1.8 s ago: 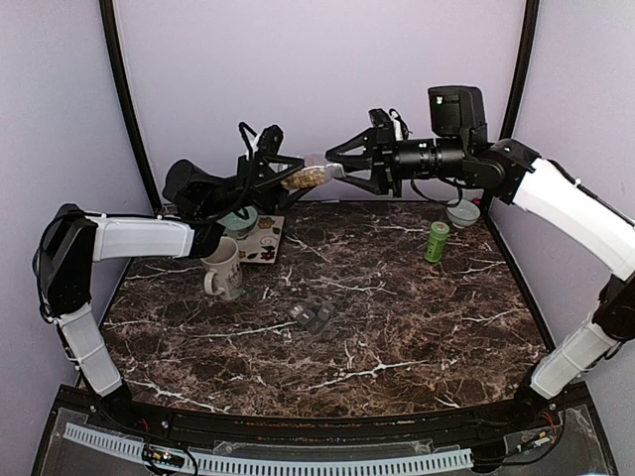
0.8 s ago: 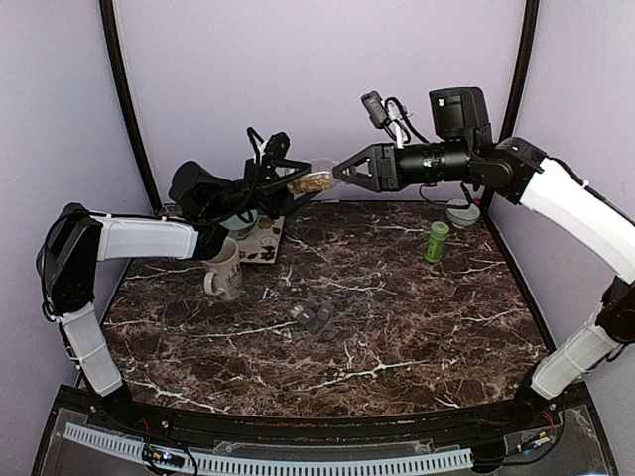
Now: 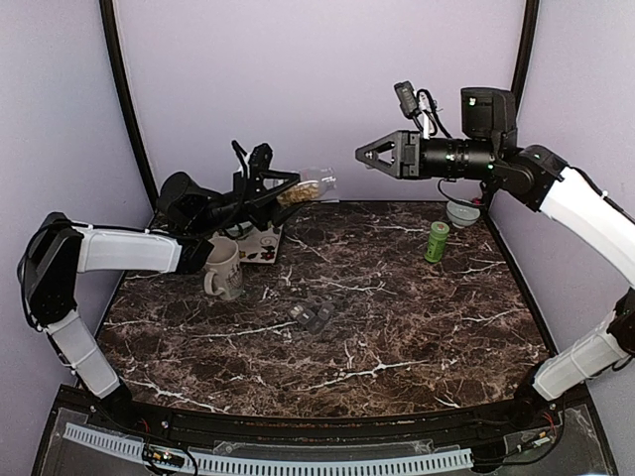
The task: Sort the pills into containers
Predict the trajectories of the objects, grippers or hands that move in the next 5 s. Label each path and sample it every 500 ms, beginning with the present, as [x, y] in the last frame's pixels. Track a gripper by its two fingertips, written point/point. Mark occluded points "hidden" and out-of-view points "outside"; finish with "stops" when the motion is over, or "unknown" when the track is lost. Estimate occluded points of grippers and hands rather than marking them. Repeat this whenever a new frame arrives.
clear pill bottle: [305, 187] [295, 220] [283, 269] [287, 307] [289, 313] stops
pill bottle cap: [365, 157] [369, 166] [379, 183] [386, 198] [391, 202] [393, 205] [391, 205] [387, 206] stops
robot's left gripper: [308, 195]/[298, 180] [297, 228]/[289, 214] [287, 275]/[281, 265] [288, 310]/[287, 303] [290, 317]/[292, 310] [290, 319]/[294, 312] [286, 319]/[290, 311] [288, 319]/[293, 309] [289, 320]/[294, 310] stops
robot's right gripper: [358, 155]/[366, 156] [362, 165]/[371, 166] [372, 179]/[380, 180] [379, 197]/[388, 198] [385, 201]/[394, 202] [386, 204]/[395, 204] [385, 203]/[394, 203] [379, 205]/[388, 206] [375, 208]/[384, 209] stops

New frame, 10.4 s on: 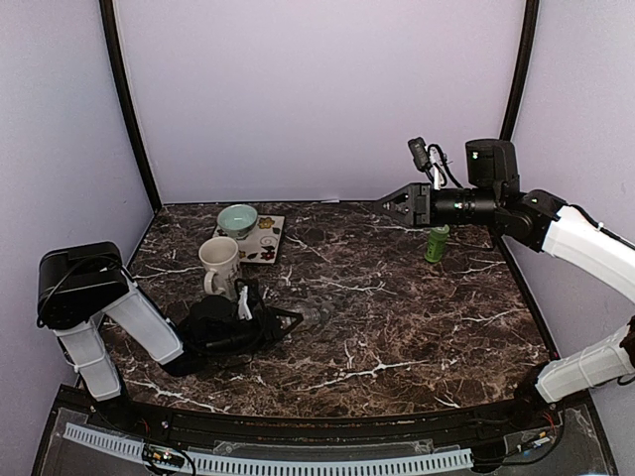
clear pill bottle: [293, 318] [292, 318] [295, 309] [296, 273] [285, 224] [278, 212] [274, 206] [272, 202] [270, 198] [269, 194] [270, 192]
pill bottle cap: [385, 205] [385, 207] [383, 209] [368, 209] [339, 202] [316, 198] [305, 194] [300, 190] [297, 186] stops
robot's left gripper: [292, 325]/[301, 317] [293, 323]/[300, 315] [294, 323]/[299, 314] [298, 273]/[295, 262] [287, 231]/[280, 218] [281, 216]/[271, 202] [280, 213]/[268, 199] [279, 209]/[266, 194] [279, 206]/[265, 192] [281, 205]/[266, 190] [281, 201]/[267, 186]
robot's right gripper: [377, 205]/[385, 206] [377, 206]/[385, 207] [374, 209]/[382, 210] [364, 220]/[371, 220] [330, 202]/[337, 202] [312, 199]/[319, 200] [302, 195]/[309, 196] [296, 189]/[302, 191] [291, 186]/[298, 188] stops

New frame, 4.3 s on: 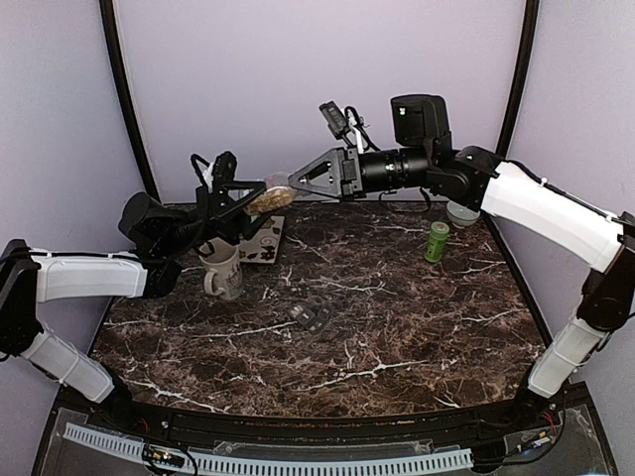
clear pill bottle: [269, 195] [270, 193] [271, 191] [269, 187] [268, 181] [266, 183] [265, 190] [264, 196] stops
robot's left gripper: [279, 204]/[265, 190] [280, 204]/[265, 189] [282, 200]/[268, 185] [279, 195]/[264, 181] [277, 188]/[265, 180] [270, 188]/[261, 185] [267, 191]/[260, 189] [266, 204]/[257, 198] stops
robot's right gripper: [290, 183]/[296, 186] [288, 186]/[295, 188] [290, 184]/[297, 185] [285, 177]/[293, 180] [283, 170]/[291, 181] [278, 170]/[286, 188] [277, 171]/[284, 192] [271, 180]/[286, 206] [276, 173]/[294, 198] [271, 172]/[296, 200] [273, 177]/[301, 202]

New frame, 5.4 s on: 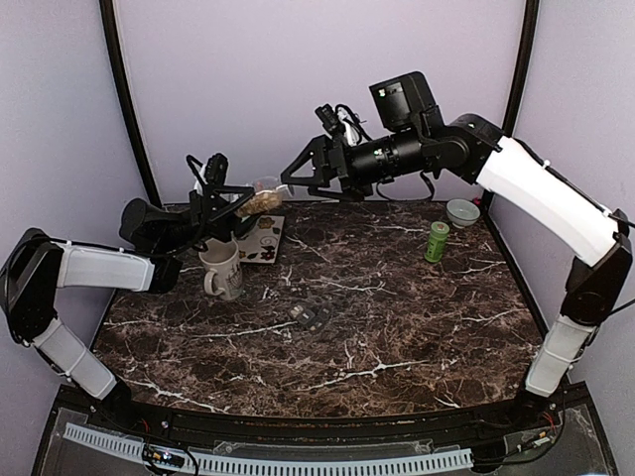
clear pill bottle: [258, 197] [258, 192] [257, 191] [257, 194] [256, 194] [255, 190] [258, 190] [261, 191] [267, 195] [272, 199] [274, 199]
pill bottle cap: [286, 190] [287, 184] [286, 185] [285, 188] [285, 188] [283, 185] [286, 188] [289, 189] [296, 193] [302, 197] [303, 197]
robot's left gripper: [266, 203]/[252, 192] [266, 201]/[251, 187] [267, 200]/[251, 186] [267, 203]/[251, 188] [268, 203]/[251, 188] [266, 199]/[249, 185] [265, 197]/[251, 190] [262, 194]/[250, 192] [272, 201]/[259, 197] stops
robot's right gripper: [282, 179]/[308, 192] [286, 185]/[308, 181] [276, 197]/[297, 186] [273, 196]/[291, 187] [277, 197]/[288, 191] [273, 189]/[284, 192] [272, 186]/[282, 200] [270, 180]/[278, 200] [265, 174]/[278, 204] [287, 162]/[304, 185] [305, 163]/[324, 174]

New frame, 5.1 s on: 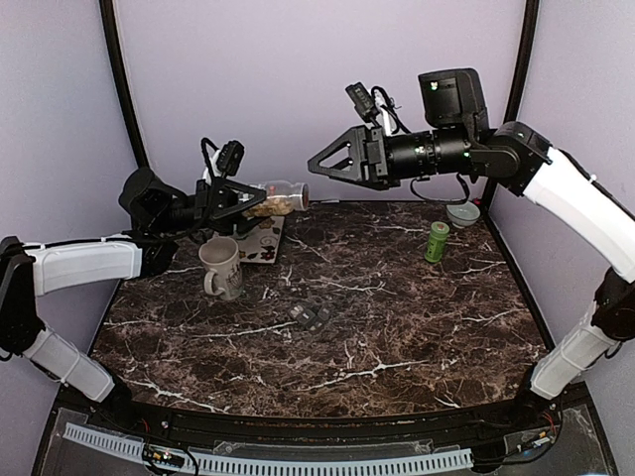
robot's right gripper: [309, 167]/[328, 174] [302, 192]/[324, 186] [296, 207]/[317, 197] [296, 208]/[308, 202] [294, 203]/[306, 199] [291, 201]/[302, 208] [285, 191]/[292, 208] [282, 184]/[288, 208] [279, 175]/[290, 205] [289, 175]/[307, 196] [311, 154]/[330, 168]

